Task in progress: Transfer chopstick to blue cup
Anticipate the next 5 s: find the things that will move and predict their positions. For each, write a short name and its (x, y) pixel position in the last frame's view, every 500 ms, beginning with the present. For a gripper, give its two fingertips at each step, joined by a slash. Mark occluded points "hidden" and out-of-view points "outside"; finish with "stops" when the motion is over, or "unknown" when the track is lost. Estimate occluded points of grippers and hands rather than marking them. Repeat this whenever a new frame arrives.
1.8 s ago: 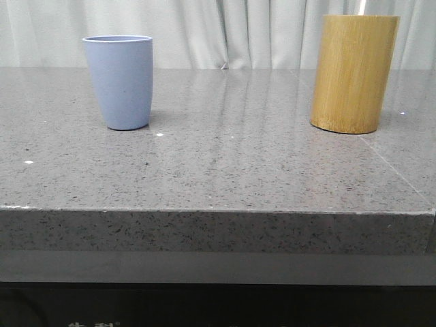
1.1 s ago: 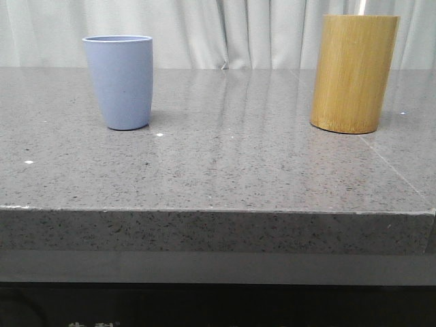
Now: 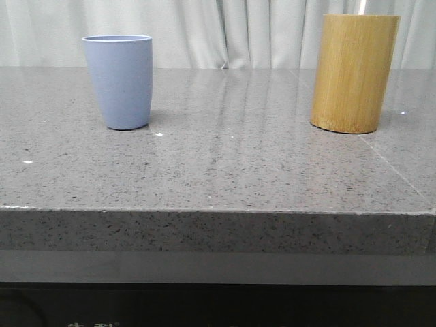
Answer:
blue cup: (121, 82) (121, 82) (121, 82) (121, 82) (121, 82) (135, 73) (172, 50) (209, 27) (256, 56) (264, 75) (264, 78)
black gripper: outside outside outside outside outside (36, 25)/(109, 25) outside outside (228, 40)/(244, 34) (225, 41)/(250, 36) outside

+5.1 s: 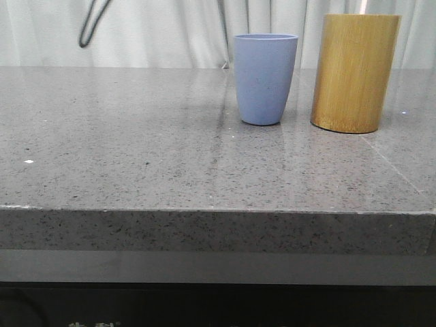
pink chopstick: (358, 33) (358, 33) (358, 33) (358, 33) (358, 33) (364, 29) (359, 17) (342, 5) (277, 16) (267, 25) (260, 31)

